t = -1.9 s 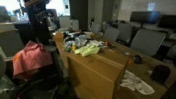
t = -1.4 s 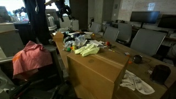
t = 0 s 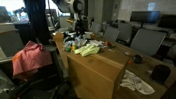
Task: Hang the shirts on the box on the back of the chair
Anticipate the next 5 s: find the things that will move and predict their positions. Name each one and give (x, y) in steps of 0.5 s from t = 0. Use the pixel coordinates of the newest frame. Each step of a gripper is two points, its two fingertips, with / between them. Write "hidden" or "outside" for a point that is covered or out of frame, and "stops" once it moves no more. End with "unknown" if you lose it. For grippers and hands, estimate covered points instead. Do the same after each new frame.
light green cloth: (87, 50) (87, 50) (87, 50) (87, 50) (87, 50) (87, 50) (87, 50) (86, 49) (81, 46) (76, 43) (69, 38)
gripper: (82, 39)/(78, 36) (85, 43)/(81, 41) (87, 45)/(82, 43) (86, 47)/(82, 44) (85, 48)/(81, 45) (85, 50)/(81, 47) (85, 51)/(83, 49) (84, 50)/(84, 50) (83, 46)/(83, 46) (78, 39)/(78, 39) (68, 31)/(68, 31)

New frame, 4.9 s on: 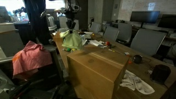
light green cloth: (72, 40) (60, 34) (51, 29) (42, 30) (33, 31) (29, 32) (29, 36) (30, 40) (31, 43) (31, 43) (29, 49)
gripper: (71, 33)/(71, 33) (60, 26)/(60, 26) (51, 22)/(50, 22) (39, 20)/(39, 20) (31, 20)/(31, 20) (26, 22)/(25, 22) (27, 26)/(26, 26) (29, 32)/(28, 32) (30, 35)/(29, 35) (30, 36)/(29, 36) (34, 36)/(26, 36)

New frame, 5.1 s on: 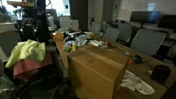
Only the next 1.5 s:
gripper: (35, 35)/(25, 35) (38, 33)/(24, 33) (49, 20)/(37, 21) (60, 10)/(49, 10)

